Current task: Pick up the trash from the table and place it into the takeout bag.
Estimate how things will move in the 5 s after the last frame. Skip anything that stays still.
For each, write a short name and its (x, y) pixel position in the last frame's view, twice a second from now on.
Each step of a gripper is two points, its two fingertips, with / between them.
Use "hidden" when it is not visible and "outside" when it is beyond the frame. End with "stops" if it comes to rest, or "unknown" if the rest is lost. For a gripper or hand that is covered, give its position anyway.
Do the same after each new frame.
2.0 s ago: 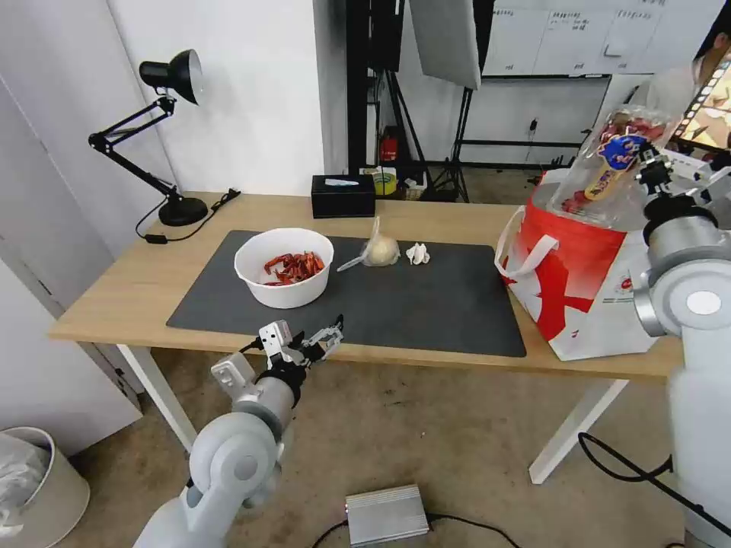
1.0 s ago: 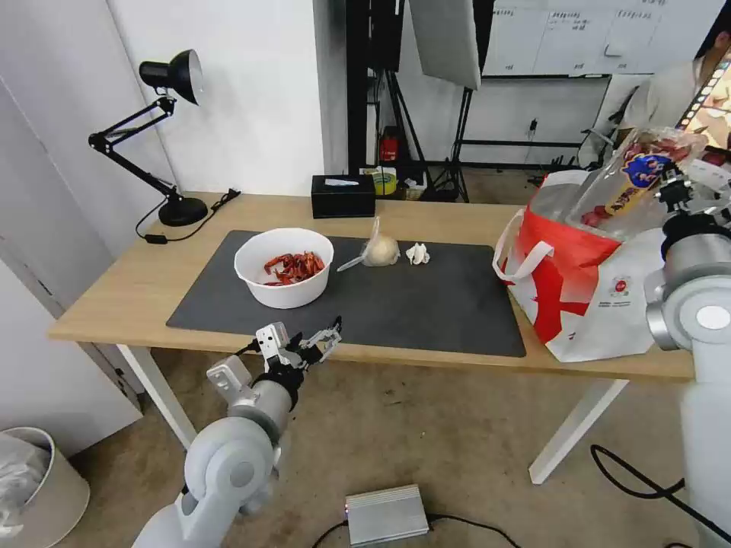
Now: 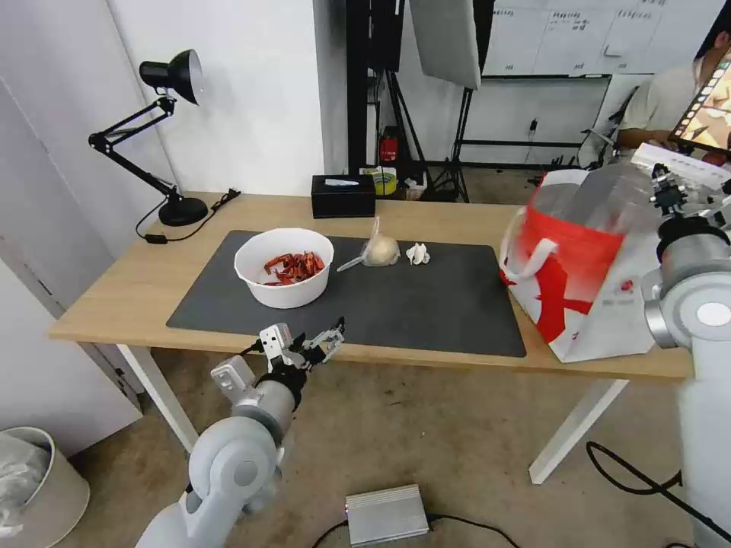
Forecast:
robot's left gripper: (303, 337)/(343, 319) (304, 338)/(344, 320) (303, 337)/(343, 319) (298, 334)/(338, 315) (295, 333)/(335, 314) (280, 334)/(320, 316) (257, 333)/(301, 320) (237, 330)/(286, 324) (224, 334)/(275, 332) (221, 336)/(272, 335) (221, 343)/(273, 341)
robot's right gripper: (667, 182)/(659, 166) (670, 196)/(650, 155) (662, 199)/(641, 152) (653, 186)/(630, 142) (585, 179)/(554, 154) (533, 239)/(493, 236) (529, 267)/(481, 282) (529, 294)/(479, 308) (538, 321)/(487, 330) (539, 346)/(488, 351) (542, 354)/(490, 357)

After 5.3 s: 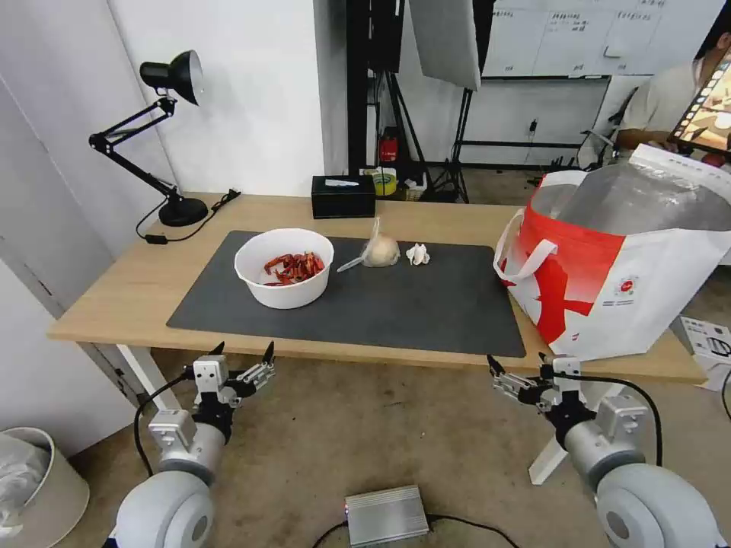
robot's left gripper: (222, 346)/(273, 344) (224, 348)/(275, 345) (223, 346)/(275, 343) (232, 343)/(283, 342) (232, 345)/(283, 343) (233, 347)/(284, 345) (233, 349)/(284, 347) (234, 350)/(285, 348) (237, 349)/(288, 347) stops
robot's right gripper: (541, 357)/(489, 359) (536, 359)/(485, 362) (517, 326)/(470, 330) (481, 295)/(437, 300) (470, 257)/(428, 261) (461, 239)/(420, 243) (452, 241)/(411, 244) (448, 245)/(409, 248) stops

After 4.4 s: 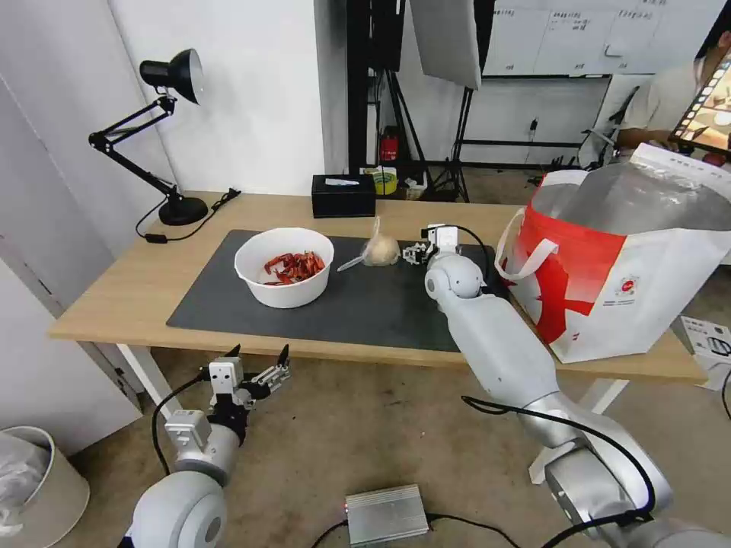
crumpled white tissue: (418, 253) (420, 253) (421, 253) (422, 252) (420, 253) (418, 253) (428, 245) (455, 223) (512, 198) (576, 172) (604, 194)
robot's right gripper: (448, 246)/(410, 247) (449, 245)/(411, 246) (440, 249)/(418, 250) (428, 251)/(428, 251) (430, 250)/(429, 250) (425, 248)/(425, 248) (422, 254)/(422, 254) (459, 223)/(459, 223) (517, 198)/(517, 198) (585, 173)/(585, 173) (611, 194)/(611, 194)

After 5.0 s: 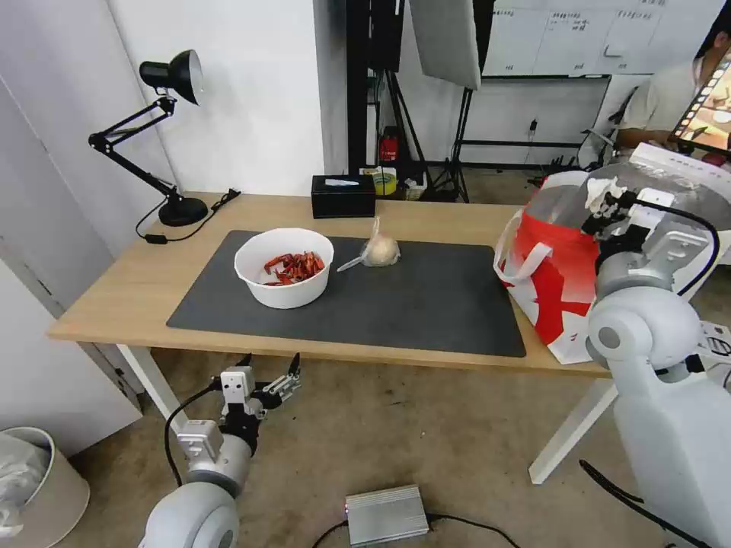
robot's right gripper: (611, 194)/(611, 194) (618, 197)/(602, 192) (633, 202)/(583, 185) (610, 147)/(552, 134) (549, 211)/(491, 216) (508, 291)/(457, 302) (504, 352)/(454, 360) (508, 369)/(457, 374) (510, 372)/(459, 377) (504, 351)/(454, 355) (475, 307)/(430, 312)

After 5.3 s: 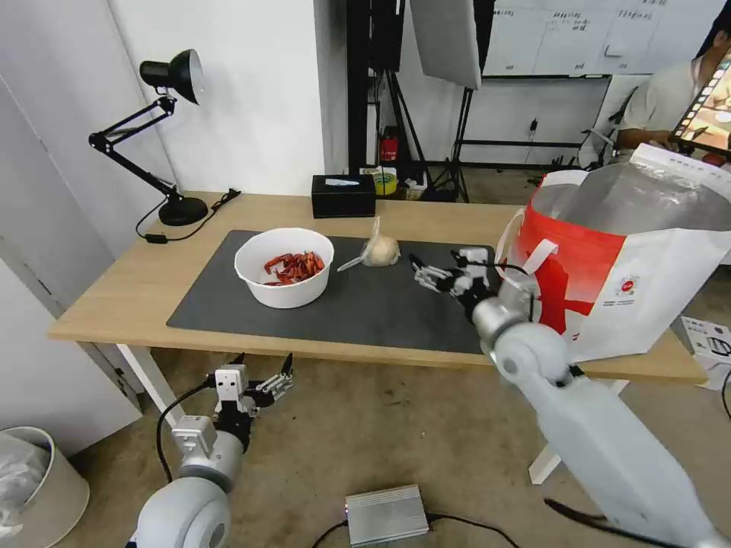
bun in clear plastic bag: (379, 250) (379, 250) (379, 250) (379, 250) (379, 250) (376, 250) (377, 248) (384, 249) (403, 253) (409, 259) (432, 270)
robot's right gripper: (454, 256)/(412, 260) (431, 229)/(392, 234) (419, 225)/(382, 229) (402, 230)/(366, 236) (402, 236)/(367, 243) (400, 243)/(366, 249) (393, 245)/(374, 248) (388, 245)/(386, 245) (408, 249)/(407, 250) (414, 254)/(412, 254) (440, 269)/(439, 269)

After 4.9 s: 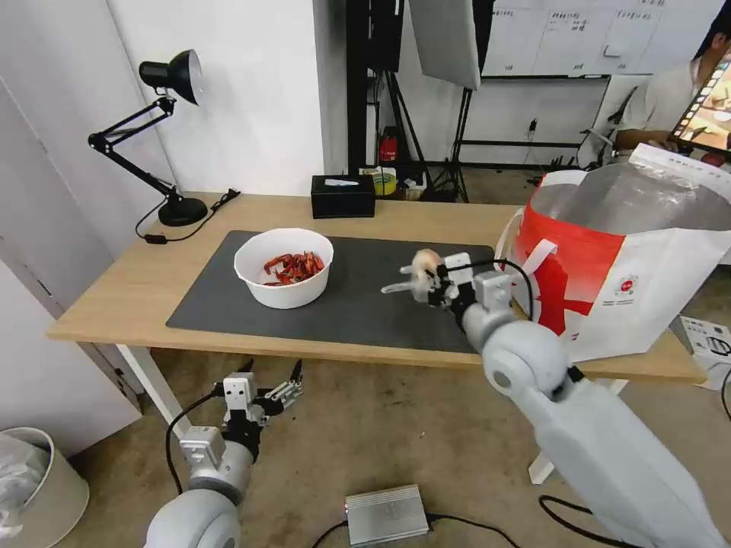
bun in clear plastic bag: (424, 273) (465, 260) (519, 223) (574, 186) (619, 168) (617, 183) (614, 189) (606, 189) hidden hidden hidden
robot's left gripper: (251, 364)/(301, 362) (253, 364)/(304, 363) (253, 365)/(303, 363) (254, 366)/(304, 364) (260, 369)/(309, 367) stops
robot's right gripper: (433, 270)/(432, 270) (471, 254)/(470, 255) (506, 219)/(505, 219) (564, 183)/(563, 183) (636, 166)/(635, 166) (627, 186)/(626, 186) (620, 190)/(619, 189) (631, 195)/(605, 186) (645, 203)/(589, 184) (638, 187)/(580, 167) (559, 188)/(506, 189)

